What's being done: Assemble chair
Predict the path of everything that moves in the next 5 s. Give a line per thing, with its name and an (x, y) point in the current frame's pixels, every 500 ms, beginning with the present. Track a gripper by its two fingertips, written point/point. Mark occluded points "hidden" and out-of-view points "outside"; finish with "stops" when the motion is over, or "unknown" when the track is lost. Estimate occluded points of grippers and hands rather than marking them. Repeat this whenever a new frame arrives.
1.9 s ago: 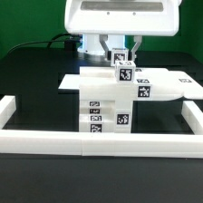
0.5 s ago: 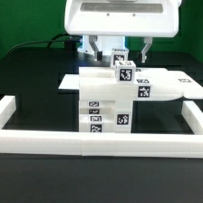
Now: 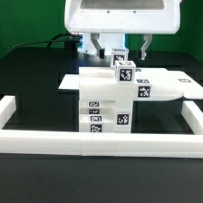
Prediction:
white cube chair nut: (119, 58) (119, 58) (119, 58) (119, 59) (120, 59) (120, 59) (121, 59) (122, 59) (116, 59) (112, 60) (112, 60)
white chair assembly: (131, 94) (131, 94) (130, 94) (130, 95) (130, 95) (130, 95) (131, 95) (132, 95) (128, 95) (125, 95) (125, 95)
gripper: (104, 58)/(136, 59) (112, 58)/(128, 59) (113, 58)/(127, 59) (116, 59)/(126, 60) (106, 57)/(138, 57) (103, 58)/(138, 57) (110, 58)/(130, 58) (114, 58)/(129, 58) (108, 59)/(119, 60) (102, 59)/(110, 60) (95, 59)/(128, 59)

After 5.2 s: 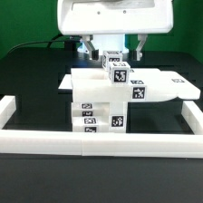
gripper: (97, 59)/(132, 60) (97, 61)/(128, 61) (105, 61)/(120, 61) (106, 61)/(118, 62) (99, 59)/(125, 61) (95, 60)/(130, 60) (98, 61)/(126, 60) (103, 60)/(122, 61) (107, 60)/(119, 63) (97, 59)/(128, 60) (93, 60)/(129, 59)

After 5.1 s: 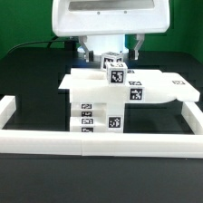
white cube chair nut: (112, 62) (112, 62) (112, 62) (110, 63) (108, 63) (107, 64) (107, 64) (106, 64) (106, 64) (104, 65) (102, 65)
white chair assembly: (124, 96) (124, 96) (124, 97) (124, 97) (123, 98) (122, 98) (122, 98) (121, 98) (120, 99) (117, 100) (115, 100)
gripper: (93, 61)/(128, 59) (94, 64)/(123, 60) (102, 63)/(116, 62) (100, 62)/(115, 63) (102, 63)/(116, 64) (89, 61)/(122, 62) (91, 64)/(121, 61) (94, 63)/(113, 59) (97, 61)/(111, 60) (94, 61)/(110, 62) (96, 61)/(111, 63)

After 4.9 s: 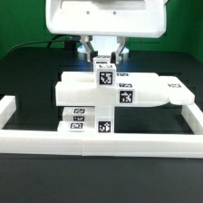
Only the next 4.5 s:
white cube chair nut: (102, 65) (102, 65) (104, 66) (104, 66) (104, 66) (102, 66) (101, 66) (99, 66) (99, 66) (98, 66)
white chair assembly: (115, 100) (115, 100) (115, 101) (115, 101) (115, 101) (113, 101) (112, 101) (110, 101) (108, 101) (105, 101)
gripper: (96, 61)/(111, 62) (97, 61)/(111, 63) (83, 59)/(118, 60) (86, 61)/(123, 59) (85, 65)/(116, 60) (88, 65)/(110, 60) (91, 63)/(107, 62) (91, 62)/(107, 62) (89, 62)/(109, 63) (84, 54)/(120, 55)

